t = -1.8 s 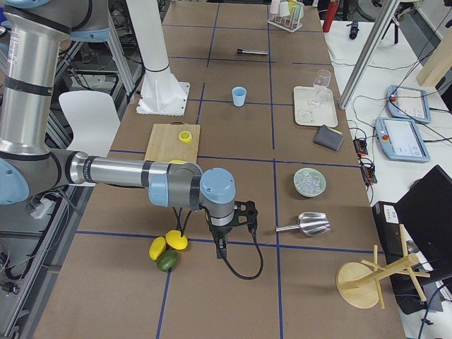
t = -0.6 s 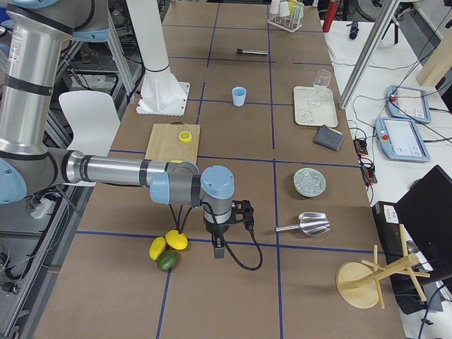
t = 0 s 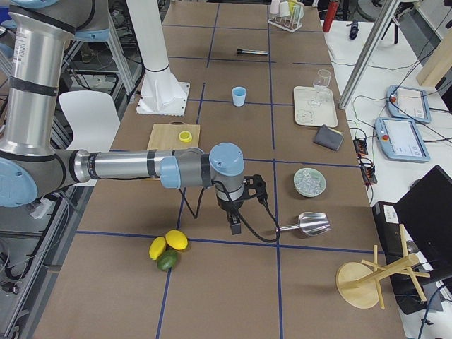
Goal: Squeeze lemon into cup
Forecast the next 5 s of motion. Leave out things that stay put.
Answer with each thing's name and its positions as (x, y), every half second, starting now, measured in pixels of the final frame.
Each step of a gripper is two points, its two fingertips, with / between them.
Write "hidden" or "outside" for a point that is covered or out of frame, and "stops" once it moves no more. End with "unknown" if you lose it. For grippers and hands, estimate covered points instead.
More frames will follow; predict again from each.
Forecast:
robot's right gripper: (229, 208)/(234, 231) (229, 189)/(235, 212) (231, 162)/(240, 183) (225, 125)/(230, 143) (209, 119)/(210, 134) (192, 121)/(191, 135) (186, 122)/(184, 135) (186, 125)/(184, 137) (185, 129)/(184, 141) (185, 132)/(184, 144) (186, 133)/(185, 143)

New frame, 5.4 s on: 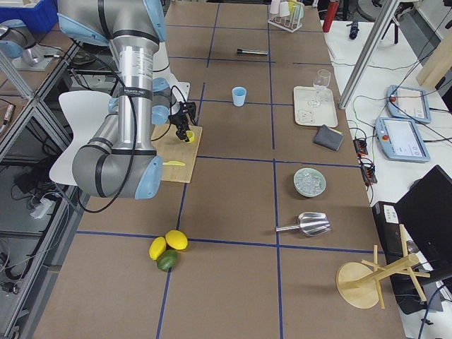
lemon slice: (189, 135) (194, 126) (199, 118) (207, 108) (222, 95) (237, 83) hidden hidden hidden hidden hidden
robot's right gripper: (189, 133)/(188, 142) (192, 125)/(191, 134) (196, 122)/(195, 128) (208, 104)/(207, 108) (225, 88)/(224, 91) (238, 81)/(237, 84) (240, 82)/(239, 85) (240, 82)/(240, 85) (240, 77)/(239, 86) (244, 77)/(243, 86) (264, 87)/(267, 97)

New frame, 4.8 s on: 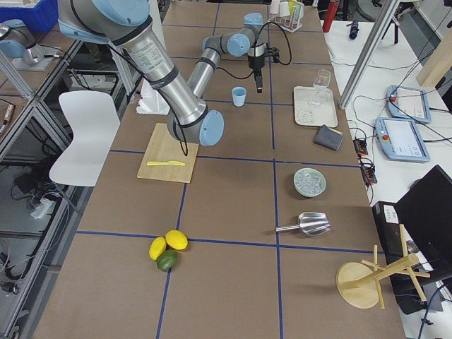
metal muddler with black tip: hidden hidden (252, 52) (252, 52) (252, 52) (252, 52) (252, 52) (252, 52) (252, 53) (253, 52) (261, 48)
robot's left gripper: outside outside outside outside outside (263, 15)/(256, 20) (259, 29)/(255, 34) (259, 41)/(258, 47) (257, 53)/(256, 58) (256, 57)/(255, 60) (259, 54)/(258, 56)
robot's right gripper: (257, 83)/(259, 93) (278, 102)/(284, 115) (274, 141)/(282, 157) (254, 178)/(261, 199) (249, 189)/(252, 213) (247, 192)/(251, 216) (241, 197)/(244, 221) (238, 200)/(240, 224) stops

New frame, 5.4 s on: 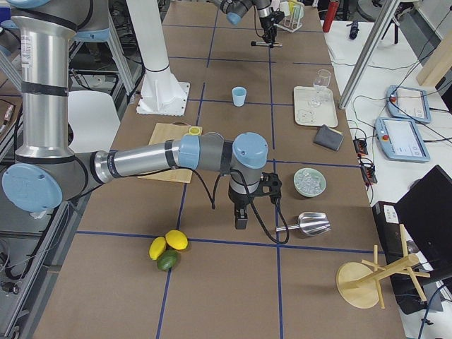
metal muddler with black tip: (266, 45) (262, 47) (258, 49) (254, 55) (250, 64) (246, 72) (243, 77) (243, 80) (243, 83) (246, 81) (254, 75)
robot's left gripper: (270, 49)/(268, 51) (279, 45)/(276, 47) (266, 48)/(262, 49) (254, 54)/(249, 54) (252, 63)/(247, 64) (249, 71)/(244, 71) (246, 77)/(241, 77) (247, 78)/(242, 79) (246, 83)/(242, 84) (247, 80)/(242, 81) (254, 67)/(249, 68)
robot's right gripper: (237, 201)/(238, 226) (235, 202)/(236, 227) (234, 204)/(235, 229) (232, 207)/(233, 232) (230, 216)/(231, 242) stops

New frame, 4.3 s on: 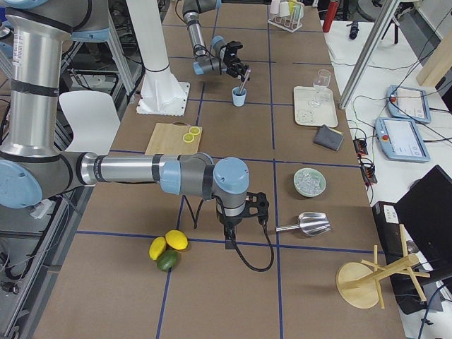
metal muddler with black tip: (243, 84) (251, 78) (258, 71) (268, 64) (274, 54) (270, 43) (263, 41) (260, 46) (258, 48) (256, 49) (255, 51)
robot's left gripper: (246, 83)/(242, 84) (251, 72)/(246, 73) (258, 66)/(254, 67) (275, 63)/(272, 64) (280, 58)/(278, 61) (275, 46)/(273, 50) (266, 45)/(265, 48) (264, 49)/(264, 52) (261, 52)/(261, 56) (259, 53)/(259, 56) (258, 53)/(258, 56)

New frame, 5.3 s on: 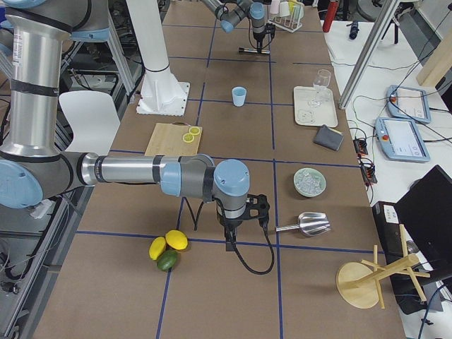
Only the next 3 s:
robot's left gripper: (257, 51)/(257, 56) (258, 43)/(256, 52) (272, 10)/(266, 19) outside outside outside outside

